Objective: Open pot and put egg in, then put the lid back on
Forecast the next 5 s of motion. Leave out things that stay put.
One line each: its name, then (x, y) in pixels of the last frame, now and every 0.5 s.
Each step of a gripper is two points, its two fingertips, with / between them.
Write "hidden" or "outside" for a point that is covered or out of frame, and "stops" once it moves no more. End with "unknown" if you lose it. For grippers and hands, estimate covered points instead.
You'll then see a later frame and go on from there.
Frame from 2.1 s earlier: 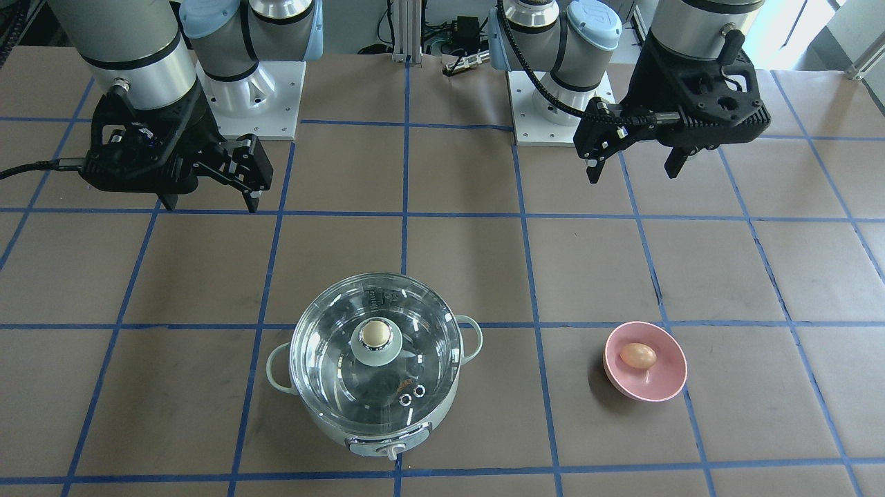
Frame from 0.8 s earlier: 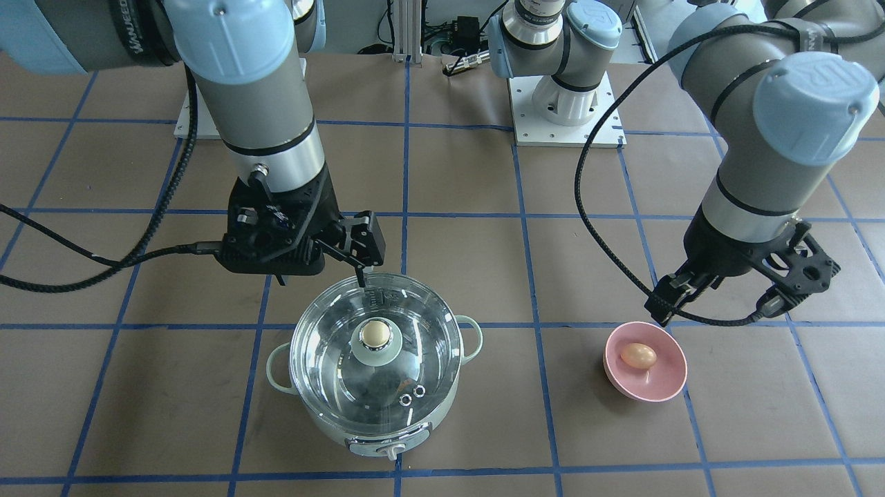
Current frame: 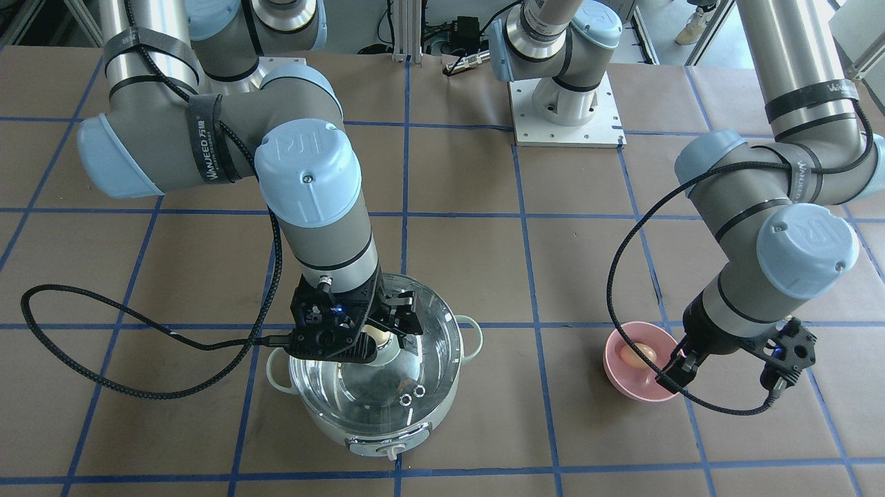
glass pot lid: (376, 347) (376, 347) (376, 347) (377, 347) (379, 347) (352, 334) (309, 320) (247, 303) (186, 287) stops
brown egg: (637, 355) (637, 355) (637, 355) (637, 355) (637, 355) (637, 355) (638, 354) (638, 353) (639, 352) (641, 336) (611, 324)
robot's left gripper: (691, 336)/(665, 380) (670, 331)/(646, 373) (665, 324)/(643, 365) (661, 327)/(641, 370) (659, 334)/(641, 375) (652, 338)/(636, 374) (643, 342)/(628, 374) (646, 345)/(634, 371) (646, 347)/(636, 368) (657, 332)/(646, 354) (631, 317)/(611, 336)
robot's right gripper: (400, 346)/(335, 342) (409, 342)/(346, 340) (406, 342)/(352, 341) (400, 343)/(358, 343) (397, 343)/(363, 343) (378, 322)/(342, 325) (277, 283)/(237, 288) (206, 268)/(164, 274) (198, 267)/(157, 273) stops

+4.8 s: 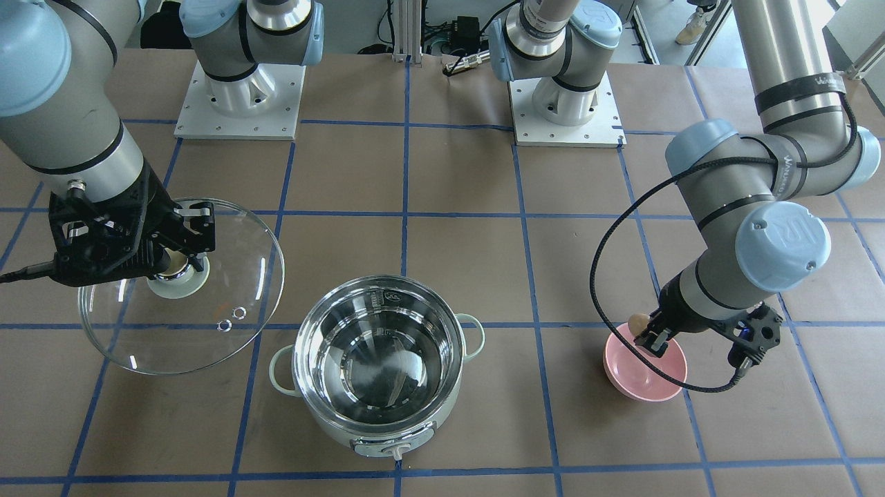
brown egg: (643, 326) (570, 322) (512, 327) (469, 340) (427, 353) (408, 355) (398, 354) (389, 352) (386, 353) (381, 354) (373, 355)
robot's left gripper: (650, 320)/(635, 341) (586, 312)/(561, 328) (510, 313)/(481, 321) (498, 312)/(466, 314) (456, 343)/(424, 345) (404, 350)/(373, 354) (402, 355)/(372, 360) (394, 358)/(365, 362) stops

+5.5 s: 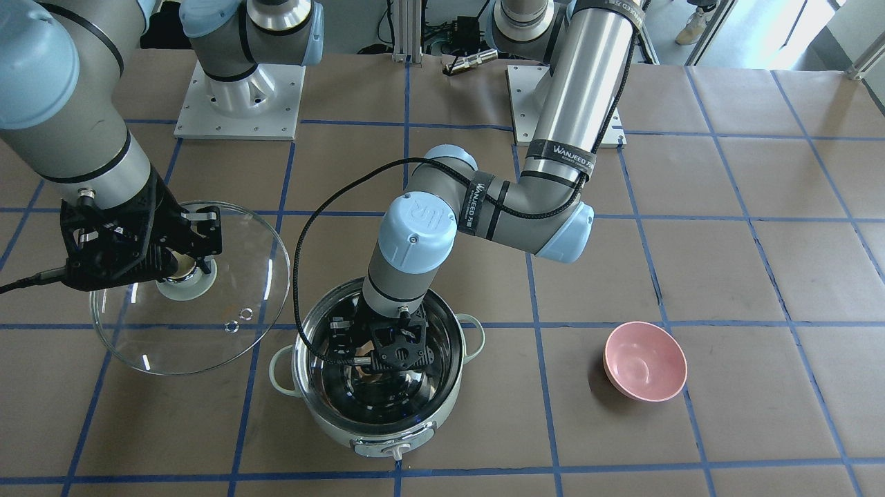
glass pot lid: (189, 289) (189, 290) (201, 294) (226, 298) (285, 311) (350, 327) (383, 338) (381, 343) stops
brown egg: (365, 356) (348, 353) (338, 352) stops
robot's left gripper: (386, 354)/(347, 358) (387, 348)/(336, 349) (422, 337)/(362, 333) (531, 297)/(465, 295) (625, 221)/(553, 221) (655, 197)/(579, 195) (645, 197)/(569, 192) (644, 184)/(568, 176) (647, 180)/(571, 174) (645, 175)/(570, 172) (644, 171)/(570, 169)
robot's right gripper: (205, 270)/(164, 277) (204, 270)/(163, 277) (204, 273)/(163, 281) (238, 276)/(197, 283) (335, 290)/(296, 296) (400, 313)/(365, 318) (404, 329)/(370, 334) (399, 334)/(365, 338) (397, 336)/(363, 341) stops

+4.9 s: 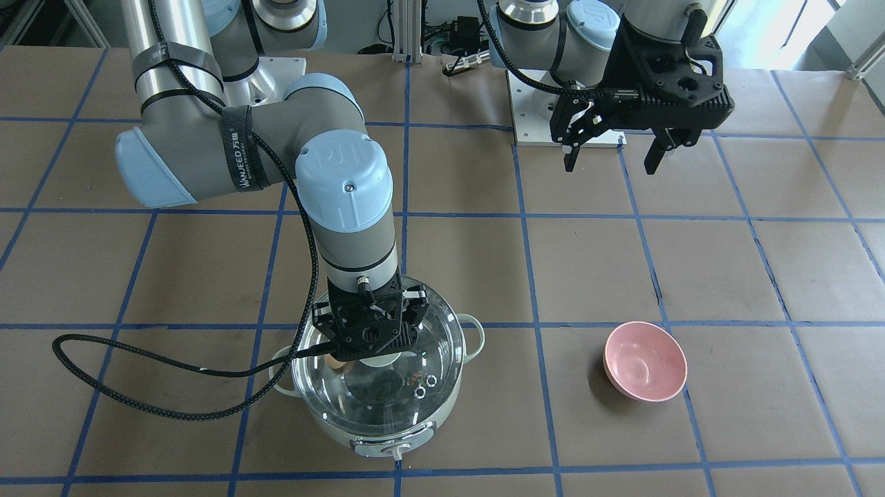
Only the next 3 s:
robot's right gripper: (394, 341)/(360, 347) (393, 343)/(359, 349) (400, 339)/(350, 348) (388, 308)/(319, 318) (267, 260)/(195, 256) (230, 226)/(157, 217) (229, 228)/(156, 218)

